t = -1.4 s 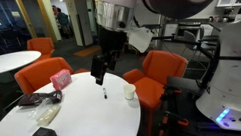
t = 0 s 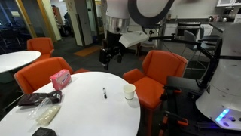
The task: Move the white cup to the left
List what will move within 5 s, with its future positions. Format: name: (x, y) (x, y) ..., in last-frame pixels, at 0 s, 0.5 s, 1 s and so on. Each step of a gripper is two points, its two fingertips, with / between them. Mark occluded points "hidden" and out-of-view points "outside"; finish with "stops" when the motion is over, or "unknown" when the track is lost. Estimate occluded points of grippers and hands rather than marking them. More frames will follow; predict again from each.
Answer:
white paper cup: (129, 92) (129, 92) (129, 92) (129, 92) (129, 92) (128, 92) (122, 93) (115, 96) (109, 101) (104, 106) (100, 111)
gripper: (118, 63)/(106, 69) (121, 74)/(110, 81) (120, 82)/(111, 89) (123, 86)/(113, 93) (126, 88)/(116, 94) (125, 94)/(116, 98) (118, 94)/(116, 95) (110, 96)/(110, 96) (101, 104)/(101, 105) (98, 111)/(97, 112) (95, 112)/(95, 113)

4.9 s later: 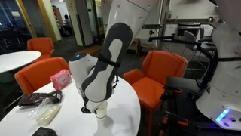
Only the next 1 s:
gripper: (96, 112)/(95, 113) (97, 111)/(94, 115) (97, 102)/(86, 111)

